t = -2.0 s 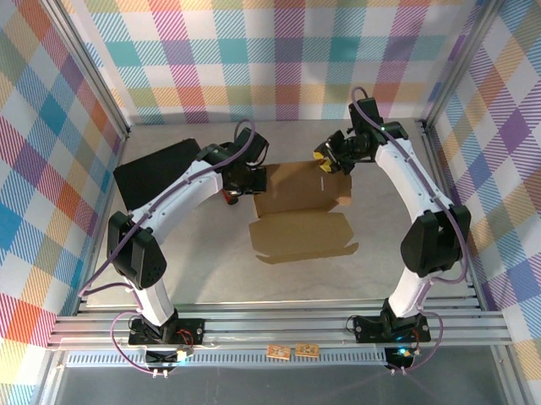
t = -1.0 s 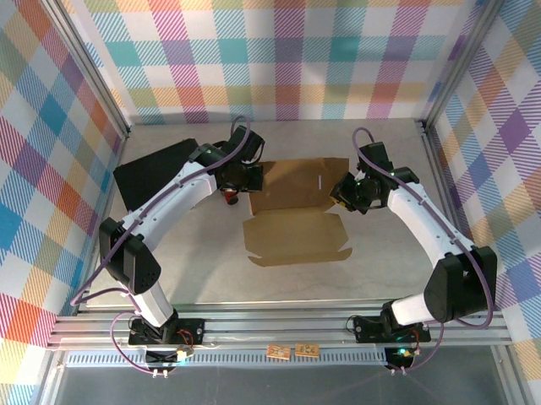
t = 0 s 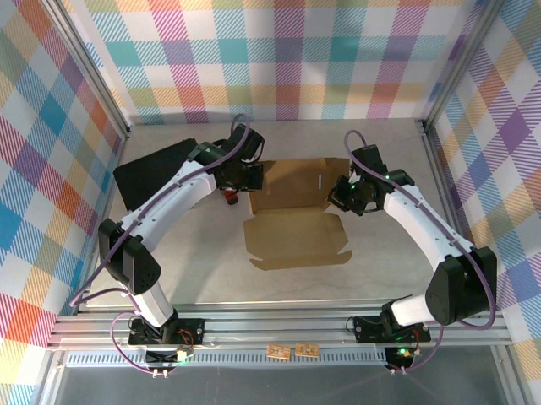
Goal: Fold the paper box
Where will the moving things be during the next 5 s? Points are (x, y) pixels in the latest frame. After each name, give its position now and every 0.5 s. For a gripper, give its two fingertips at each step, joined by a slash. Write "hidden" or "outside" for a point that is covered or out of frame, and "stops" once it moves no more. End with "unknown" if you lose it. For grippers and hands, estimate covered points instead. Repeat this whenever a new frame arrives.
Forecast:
brown cardboard box: (297, 213) (292, 211) (289, 212) (298, 212) (295, 201) (292, 193) (289, 191) stops
robot's left gripper: (252, 183)/(253, 183) (251, 180)/(252, 180) (250, 180)/(251, 180) (254, 182)/(255, 182) (249, 177)/(249, 177) (245, 177)/(246, 177) stops
robot's right gripper: (330, 201)/(330, 202) (317, 200)/(317, 201) (308, 205)/(308, 205) (318, 156)/(339, 154) (365, 161)/(371, 167) (341, 158)/(342, 162) (330, 160)/(331, 164) (326, 158)/(326, 163) (319, 155)/(320, 161) (311, 158)/(318, 162) (306, 162)/(316, 163)

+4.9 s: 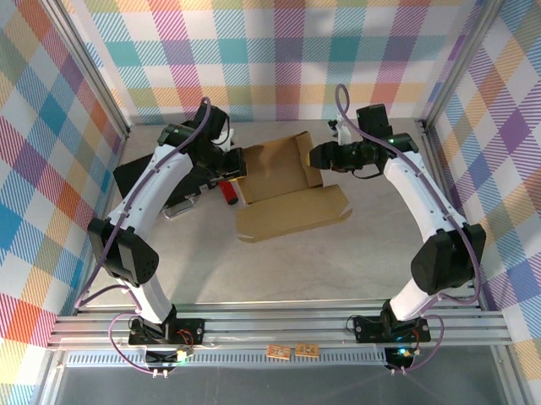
robot's right gripper: (307, 162)/(316, 164) (303, 165)/(306, 164) (309, 156)/(311, 156) (306, 152)/(318, 150) (303, 169)/(317, 169) (307, 169)/(321, 170) (311, 166)/(323, 168) (323, 152)/(334, 153) (330, 153)/(336, 160) (316, 161)/(323, 166) (310, 167)/(319, 167)

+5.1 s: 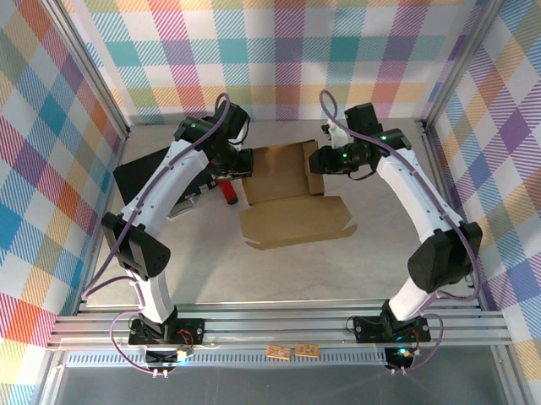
brown cardboard box: (292, 197) (292, 194) (293, 192) (286, 199) (281, 207) (280, 207) (278, 205) (276, 204) (274, 200) stops
robot's left gripper: (246, 176)/(246, 176) (244, 176)/(245, 176) (245, 174)/(246, 174) (245, 180)/(246, 180) (244, 183)/(245, 183) (240, 186)/(246, 186) (233, 186)/(247, 185) (240, 191)/(245, 191) (242, 183)/(243, 183) (240, 174)/(240, 174) (238, 173)/(238, 173)
robot's right gripper: (309, 168)/(318, 167) (313, 166)/(314, 166) (316, 163)/(317, 163) (318, 169)/(319, 169) (318, 175)/(318, 174) (316, 178)/(317, 178) (317, 178)/(318, 177) (317, 177)/(317, 177) (318, 174)/(319, 174) (317, 168)/(318, 168) (315, 171)/(316, 171)

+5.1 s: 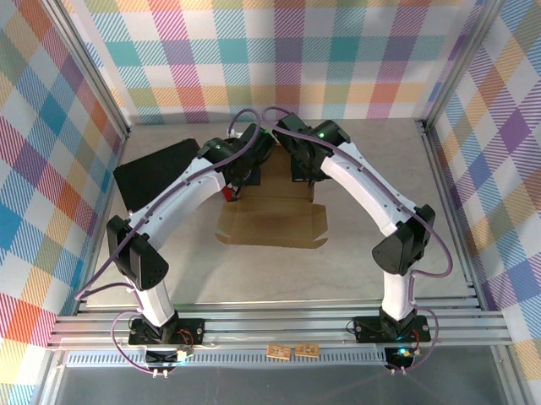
brown cardboard box: (274, 198) (290, 195) (294, 189) (293, 189) (291, 192) (289, 195) (287, 202) (282, 214) (283, 227) (273, 228) (275, 229)
robot's left gripper: (237, 174)/(239, 174) (209, 157)/(228, 149) (226, 213)/(239, 191) (251, 221)/(260, 205) (247, 219)/(255, 205) (249, 220)/(255, 209) (249, 224)/(252, 219) (243, 227)/(243, 227) (242, 203)/(242, 203) (251, 184)/(251, 184) (264, 182)/(264, 182)
robot's right gripper: (315, 172)/(316, 172) (333, 185)/(334, 185) (335, 194)/(336, 195) (332, 195)/(333, 196) (332, 199)/(333, 199) (330, 201)/(331, 202) (330, 204)/(331, 204) (320, 221)/(327, 226) (314, 202)/(330, 220) (318, 179)/(331, 189) (305, 189)/(317, 188)

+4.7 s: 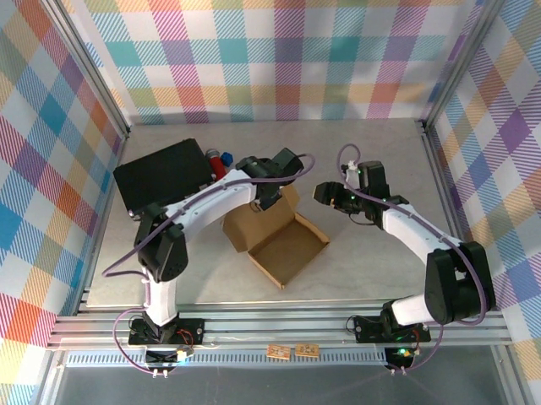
brown cardboard box: (274, 233) (276, 226) (279, 224) (282, 220) (285, 215) (286, 214) (286, 212) (284, 207) (276, 196) (279, 185) (279, 191)
robot's left gripper: (257, 188)/(257, 189) (270, 183)/(270, 184) (276, 178)/(276, 179) (276, 171)/(279, 177) (216, 173)/(241, 180) (222, 207)/(240, 210) (235, 203)/(246, 204) (249, 196)/(250, 196) (242, 179)/(242, 179) (245, 171)/(245, 171) (247, 177)/(247, 177)
robot's right gripper: (314, 193)/(326, 198) (301, 187)/(312, 184) (300, 187)/(306, 183) (307, 183)/(307, 182) (310, 180)/(311, 179) (310, 180)/(310, 180) (310, 180)/(310, 180) (312, 176)/(313, 175) (304, 167)/(305, 167) (303, 157)/(303, 157) (305, 165)/(306, 165)

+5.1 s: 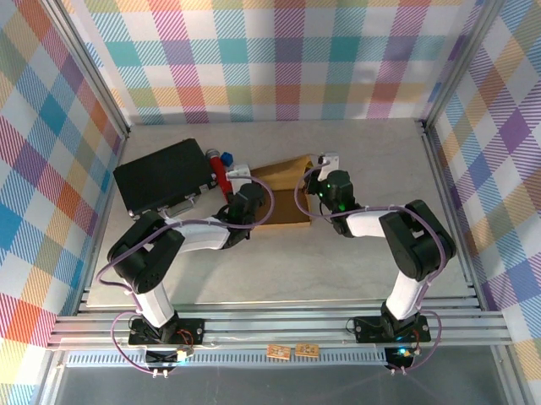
brown cardboard box: (279, 192) (287, 203) (304, 203) (310, 206) (311, 205) (312, 204) (313, 205) (311, 210) (307, 217) (306, 220) (308, 224)
robot's left gripper: (248, 179)/(248, 179) (252, 195)/(252, 195) (270, 201)/(271, 201) (278, 198)/(278, 198) (278, 196)/(278, 196) (277, 187)/(277, 187) (280, 184)/(280, 184) (280, 186)/(280, 186) (275, 195)/(278, 194) (268, 205)/(288, 202) (262, 209)/(281, 199)
robot's right gripper: (306, 167)/(307, 167) (306, 184)/(309, 184) (315, 197)/(325, 199) (340, 179)/(352, 186) (356, 143)/(369, 155) (338, 160)/(349, 174) (336, 175)/(344, 188) (334, 188)/(340, 198) (331, 198)/(335, 204) stops

